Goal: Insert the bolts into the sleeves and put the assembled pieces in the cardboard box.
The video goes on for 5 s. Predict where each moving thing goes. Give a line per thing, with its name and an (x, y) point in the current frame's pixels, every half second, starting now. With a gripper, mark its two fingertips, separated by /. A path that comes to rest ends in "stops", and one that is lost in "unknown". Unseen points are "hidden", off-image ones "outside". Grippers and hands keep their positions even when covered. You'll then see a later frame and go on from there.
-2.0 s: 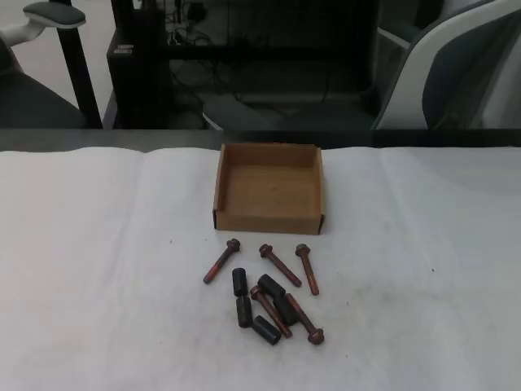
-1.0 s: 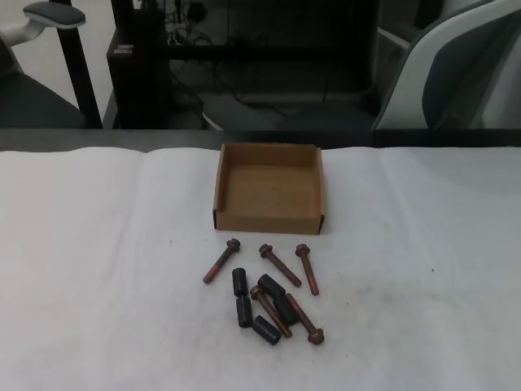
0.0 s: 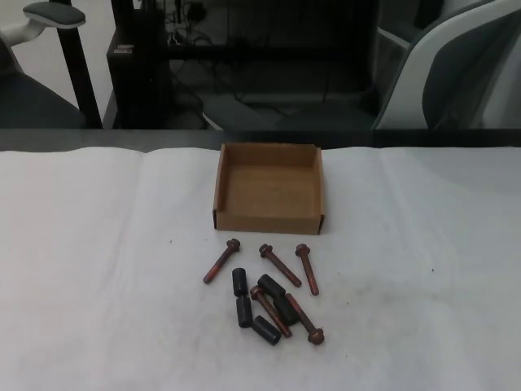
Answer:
robot's left gripper: outside outside outside (71, 384)/(94, 383) (76, 388)/(98, 389) (80, 372)/(108, 373) (90, 332)/(119, 336) (93, 329)/(122, 335) (98, 333)/(125, 339) stops
robot's right gripper: outside outside outside outside outside/(454, 389) (307, 296)/(348, 294) (289, 292)/(328, 287) (292, 266)/(329, 259) (287, 268)/(323, 259) (294, 266)/(329, 255) (296, 265)/(330, 253)

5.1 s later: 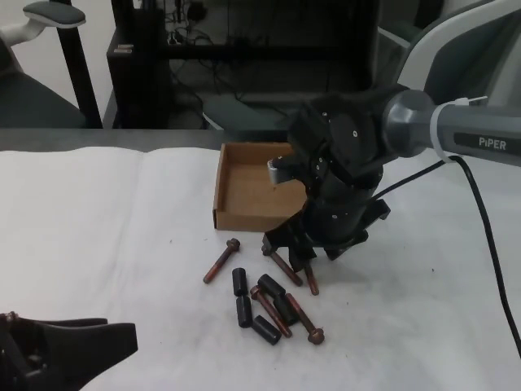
copper-colored flange bolt: (307, 267) (307, 266) (307, 266) (335, 274) (371, 285) (401, 295) (400, 295) stops
robot's left gripper: (99, 334)/(126, 340) (99, 334)/(126, 340) (99, 334)/(126, 340) (102, 314)/(128, 323) (110, 319)/(138, 325) (181, 284)/(215, 298) (201, 229)/(241, 245) (200, 258)/(241, 272) (223, 274)/(273, 270) (214, 264)/(264, 252) (216, 279)/(264, 266)
robot's right gripper: (296, 265)/(330, 253) (299, 270)/(330, 259) (304, 264)/(311, 262) (311, 228)/(319, 226) (358, 260)/(367, 259) (393, 285)/(402, 285) (387, 285)/(395, 285) stops

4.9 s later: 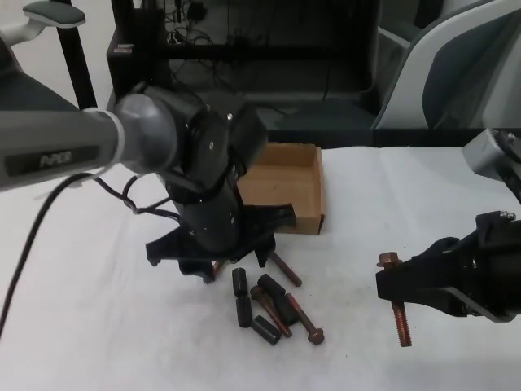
copper-colored flange bolt: (397, 297) (396, 298) (396, 298) (396, 298) (400, 292) (372, 234) (332, 180) (277, 133) (250, 152) stops
black cylindrical sleeve: (239, 282) (239, 282) (239, 282) (240, 283) (239, 260) (265, 244) (279, 239) (251, 222) (252, 224) (252, 224) (245, 213)
robot's left gripper: (216, 274)/(263, 261) (215, 295)/(262, 281) (227, 288)/(255, 280) (234, 284)/(251, 280) (235, 260)/(253, 258) (252, 230)/(269, 232) (279, 236)/(294, 241) (246, 214)/(258, 218) (248, 215)/(259, 220) (248, 215)/(259, 220) (251, 203)/(262, 208)
robot's right gripper: (386, 286)/(394, 285) (385, 286)/(393, 286) (385, 287)/(393, 287) (385, 286)/(393, 287) (390, 281)/(398, 282) (379, 231)/(386, 234) (331, 171)/(336, 176) (275, 120)/(281, 125) (246, 139)/(252, 144) (252, 141)/(258, 145) (253, 137)/(259, 140)

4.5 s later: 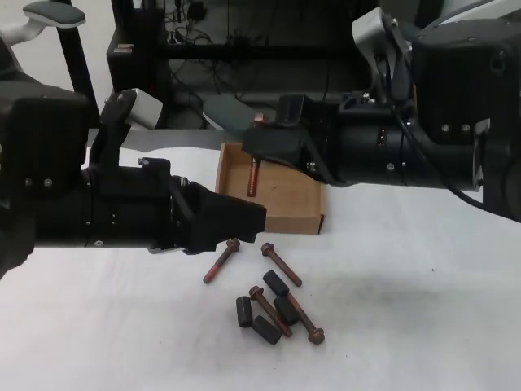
copper-colored flange bolt: (256, 154) (254, 153) (252, 152) (250, 152) (258, 143) (256, 130) (245, 132) (246, 126) (243, 131) (239, 140) (238, 152)
black cylindrical sleeve: (252, 224) (245, 213) (237, 203) (229, 192) (232, 195) (234, 197) (236, 196) (238, 186) (237, 182) (235, 181) (236, 178)
robot's left gripper: (248, 215)/(259, 220) (251, 203)/(262, 208) (247, 200)/(258, 205) (225, 185)/(236, 190) (228, 188)/(239, 192) (230, 189)/(241, 193) (231, 190)/(241, 194) (234, 175)/(244, 178) (234, 173)/(245, 176) (233, 172)/(243, 175) (233, 167)/(243, 170)
robot's right gripper: (252, 141)/(258, 145) (253, 137)/(259, 140) (252, 136)/(259, 140) (244, 139)/(251, 143) (258, 130)/(265, 134) (254, 116)/(261, 120) (241, 120)/(248, 124) (241, 113)/(248, 117) (236, 117)/(243, 121) (227, 126)/(235, 128) (231, 137)/(240, 139)

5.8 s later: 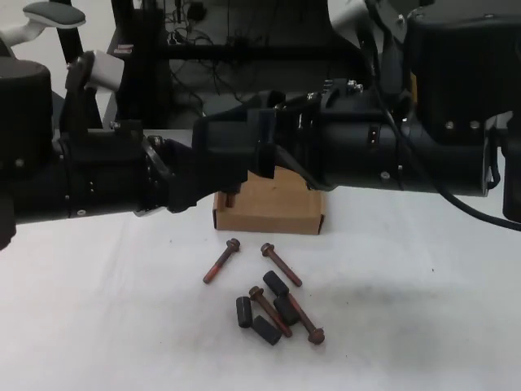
copper-colored flange bolt: (234, 165) (228, 169) (223, 174) (233, 153) (258, 169) (257, 204) stops
black cylindrical sleeve: (233, 175) (229, 171) (225, 167) (237, 143) (259, 162) (259, 204) stops
robot's left gripper: (229, 164)/(240, 167) (228, 164)/(239, 168) (221, 157)/(234, 162) (235, 135)/(249, 137) (260, 152)/(273, 153) (256, 204)/(269, 206) (248, 196)/(288, 200) (249, 155)/(287, 162) (230, 206)/(269, 219) (161, 274)/(206, 291) (111, 308)/(159, 331)
robot's right gripper: (199, 139)/(248, 148) (202, 146)/(252, 155) (259, 172)/(308, 179) (318, 288)/(370, 274) (330, 320)/(378, 296) (324, 325)/(370, 302) (324, 326)/(370, 303) (323, 326)/(369, 303) (328, 324)/(375, 300) (365, 344)/(405, 327) (444, 358)/(479, 348)

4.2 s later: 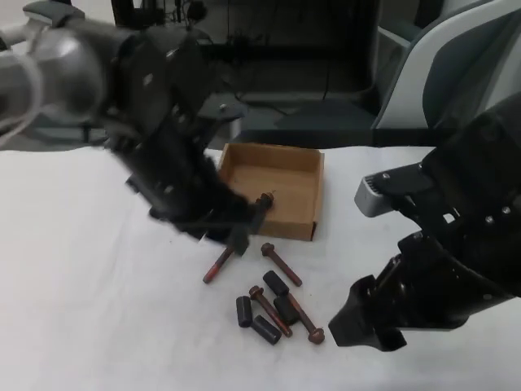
copper-colored flange bolt: (222, 260) (222, 260) (222, 260) (222, 260) (222, 260) (222, 260) (222, 260) (222, 260) (217, 258) (189, 265) (161, 272)
robot's left gripper: (207, 231)/(247, 246) (130, 295)/(177, 316) (111, 302)/(160, 324) (142, 312)/(180, 327) (177, 266)/(225, 288) (204, 235)/(248, 255) (212, 251)/(245, 266) (208, 248)/(239, 262) (221, 257)/(228, 260) (210, 263)/(216, 266) (163, 259)/(171, 262)
robot's right gripper: (338, 333)/(387, 308) (402, 355)/(439, 342) (448, 351)/(483, 343) (421, 354)/(456, 346) (374, 297)/(408, 290) (361, 284)/(394, 278) (361, 285)/(393, 278) (359, 288)/(391, 280) (357, 281)/(389, 274) (359, 286)/(391, 279) (344, 322)/(378, 314)

